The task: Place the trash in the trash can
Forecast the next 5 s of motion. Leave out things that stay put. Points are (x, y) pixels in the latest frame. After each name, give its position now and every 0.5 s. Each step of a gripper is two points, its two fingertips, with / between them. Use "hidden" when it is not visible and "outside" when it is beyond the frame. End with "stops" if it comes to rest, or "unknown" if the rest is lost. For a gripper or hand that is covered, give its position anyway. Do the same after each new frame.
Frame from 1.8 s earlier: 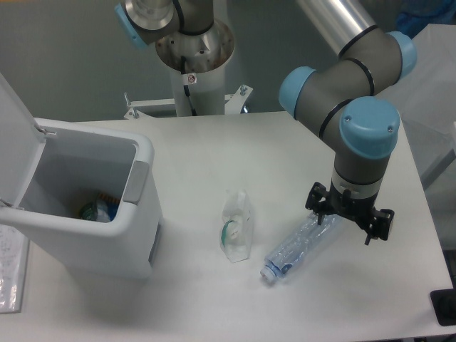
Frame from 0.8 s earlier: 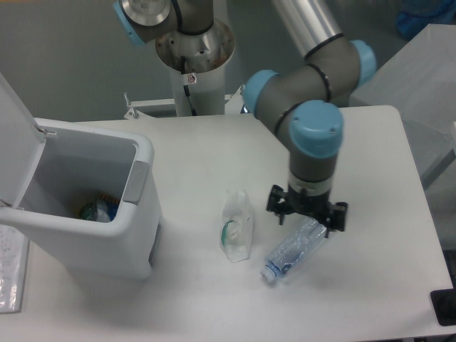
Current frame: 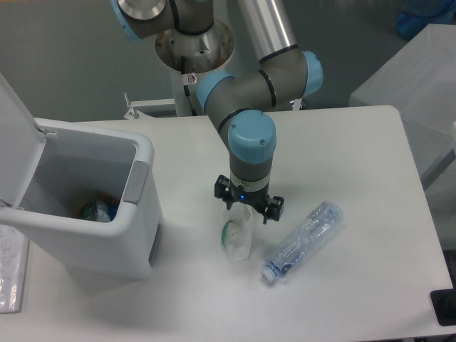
clear plastic wrapper with green mark: (237, 227) (240, 238) (240, 244) (213, 242) (166, 211) (94, 177) (97, 199) (104, 207) stops
gripper: (265, 220)/(230, 206) (247, 218)/(247, 218) (247, 215)/(247, 215) (224, 210)/(224, 210) (175, 167)/(175, 167) (102, 131)/(102, 131) (109, 146)/(58, 115) (186, 183)/(133, 159) (285, 253)/(234, 237) (295, 272)/(249, 257) (285, 272)/(244, 255)

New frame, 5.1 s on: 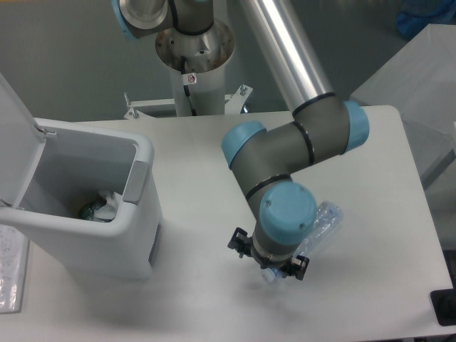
clear plastic bottle: (302, 242) (302, 242) (302, 242) (302, 242) (297, 237) (297, 236) (297, 233) (281, 234) (245, 226) (183, 207) (93, 156)
gripper: (284, 273)/(244, 254) (285, 284)/(248, 262) (286, 289)/(251, 267) (287, 284)/(255, 263) (276, 282)/(261, 272) (268, 277)/(268, 277) (273, 276)/(273, 276) (270, 267)/(270, 267) (243, 246)/(243, 246) (174, 204)/(174, 204) (75, 131)/(75, 131)

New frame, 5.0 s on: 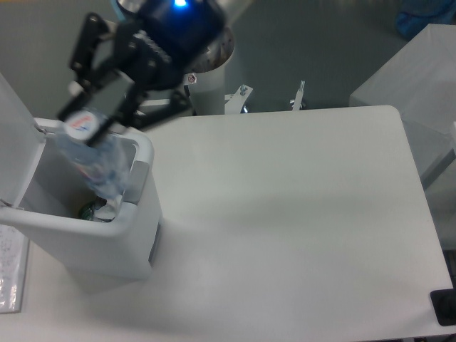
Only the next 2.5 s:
clear plastic bottle: (93, 156) (66, 163) (83, 186) (105, 211) (109, 209) (109, 209)
gripper: (75, 131)/(75, 131) (39, 146)/(39, 146) (59, 173)/(59, 173) (91, 196)/(58, 152) (178, 204)/(135, 167) (301, 231)/(254, 209)

